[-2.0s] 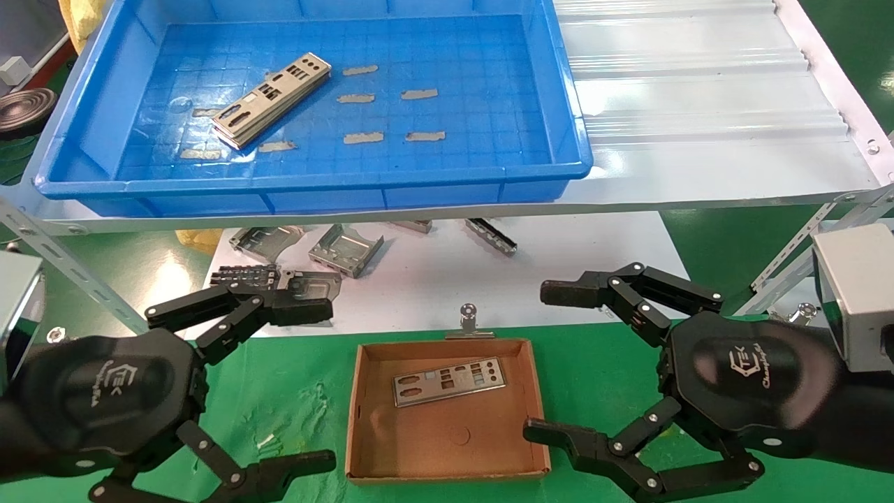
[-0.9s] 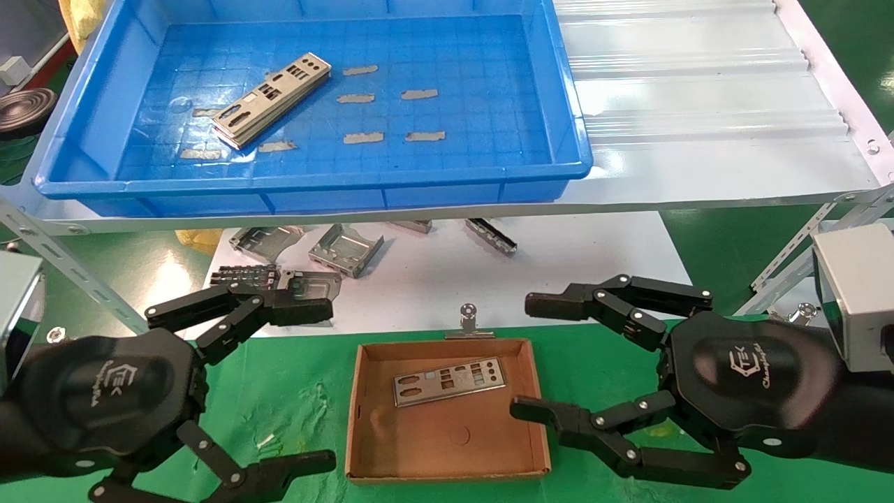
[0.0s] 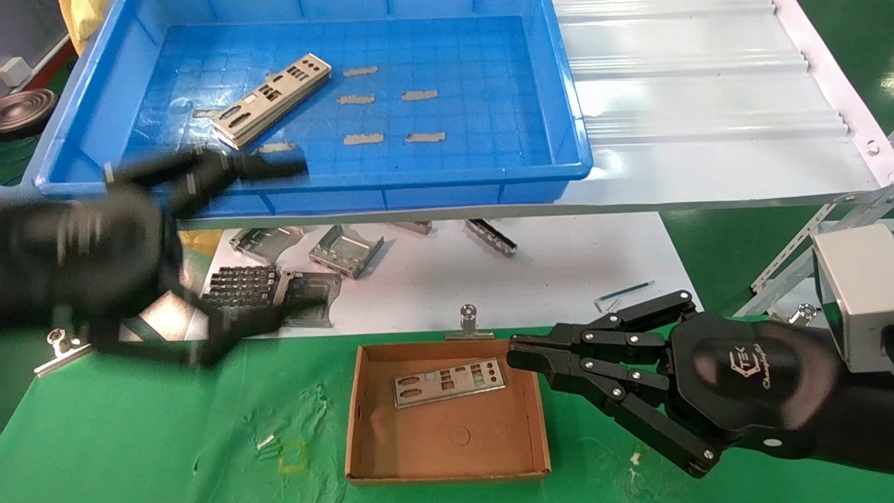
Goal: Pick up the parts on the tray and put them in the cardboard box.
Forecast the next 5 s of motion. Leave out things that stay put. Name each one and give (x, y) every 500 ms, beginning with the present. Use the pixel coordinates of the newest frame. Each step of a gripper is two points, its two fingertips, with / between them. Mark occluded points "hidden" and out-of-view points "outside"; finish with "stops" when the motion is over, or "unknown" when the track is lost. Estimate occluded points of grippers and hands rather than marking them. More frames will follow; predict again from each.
metal I/O shield plate: (271, 98) (271, 98) (271, 98) (272, 98) (273, 98) (273, 98) (272, 96) (273, 82) (274, 33) (311, 69) (351, 155)
robot's left gripper: (323, 286)/(305, 187) (319, 94)/(281, 38) (314, 99)/(276, 56) (314, 105)/(275, 65) (313, 108)/(277, 73) (310, 101)/(284, 78) (302, 89)/(290, 79) (297, 71)/(287, 62) (297, 24)/(286, 14) (331, 48)/(323, 34) (356, 132)/(352, 114)
robot's right gripper: (509, 364)/(511, 344) (509, 357)/(510, 351) (509, 357)/(510, 351) (509, 359)/(510, 349) (510, 378)/(514, 332) (521, 412)/(528, 308) (531, 431)/(538, 296) stops

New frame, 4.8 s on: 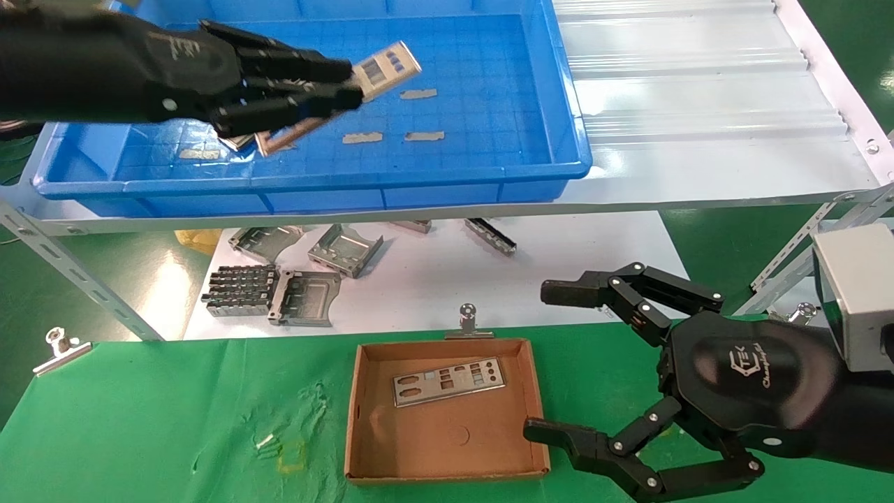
metal I/O shield plate: (337, 99) (372, 239) (404, 370) (448, 421) (447, 402) stops
robot's left gripper: (349, 92)/(343, 76) (375, 236)/(373, 215) (421, 371)/(422, 350) (454, 422)/(455, 405) (459, 413)/(460, 398) (465, 406)/(465, 388) (477, 403)/(475, 366) (475, 407)/(467, 345) (453, 394)/(441, 323) (417, 381)/(404, 304) (373, 390)/(363, 300)

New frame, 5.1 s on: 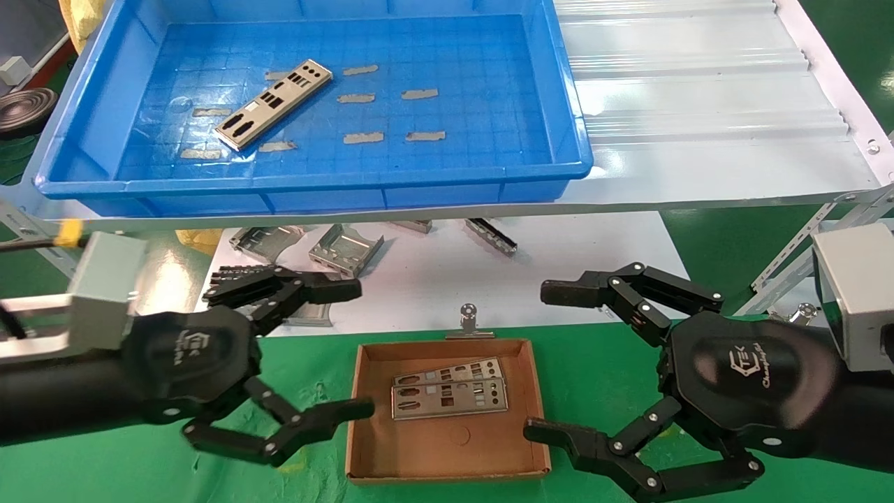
robot's left gripper: (364, 396)/(355, 302) (325, 446)/(324, 326) (320, 456)/(320, 331) (322, 451)/(322, 328) stops

